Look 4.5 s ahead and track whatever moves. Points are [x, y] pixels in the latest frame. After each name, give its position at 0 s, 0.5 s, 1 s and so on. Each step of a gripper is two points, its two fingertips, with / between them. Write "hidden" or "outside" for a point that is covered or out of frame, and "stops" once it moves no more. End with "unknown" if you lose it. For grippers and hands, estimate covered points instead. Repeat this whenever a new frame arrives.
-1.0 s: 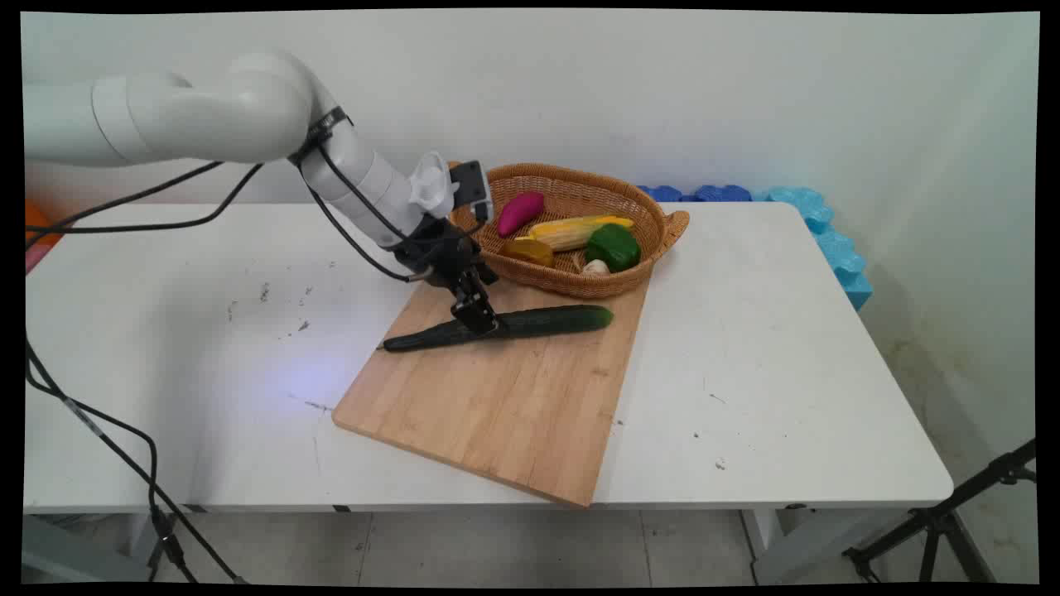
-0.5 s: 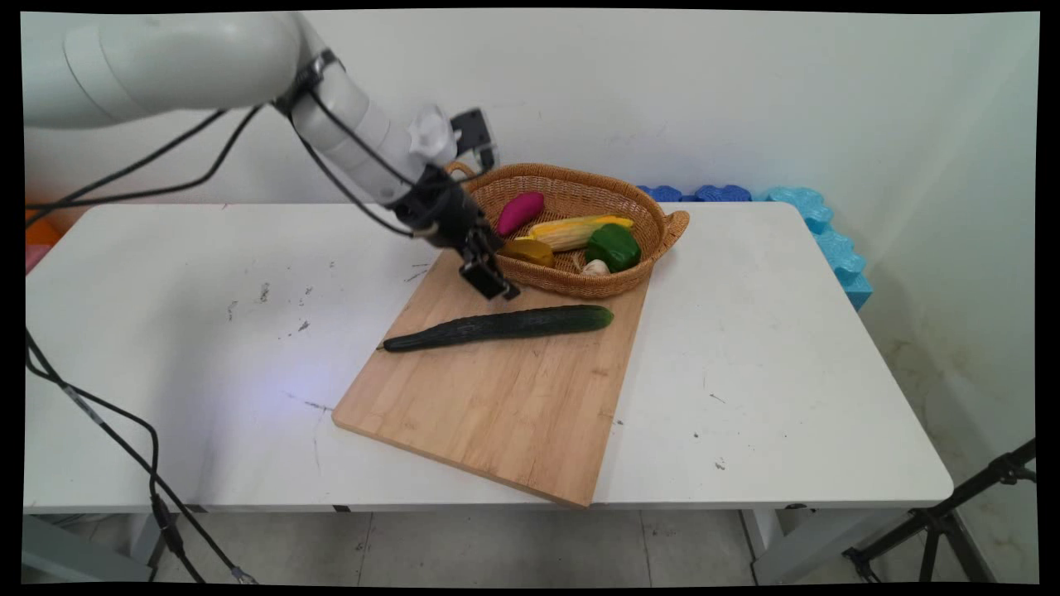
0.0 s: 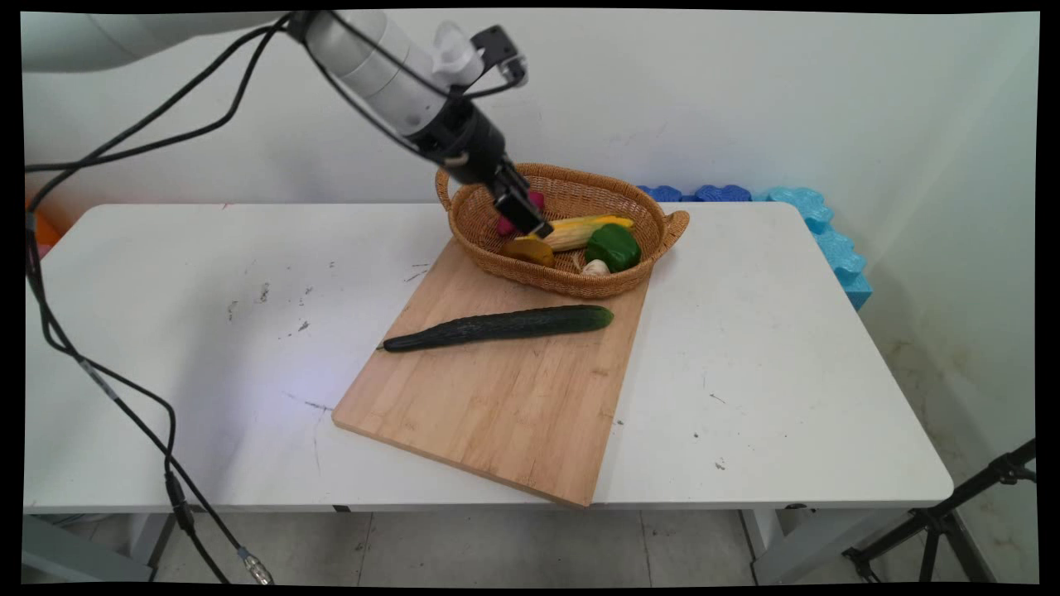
yellow-brown potato: [525, 253] [525, 253] [525, 253] [527, 253] [528, 252] [534, 248] [544, 230] [543, 226] [531, 279] [519, 332]
black robot gripper: [530, 233]/[548, 230] [539, 216]/[550, 216] [528, 235]/[533, 228] [531, 250]/[536, 239] [535, 265]/[538, 249] [542, 260]/[544, 244] [550, 239]/[553, 224] [547, 236]/[554, 223] [533, 291]/[542, 276] [520, 345]/[529, 329]

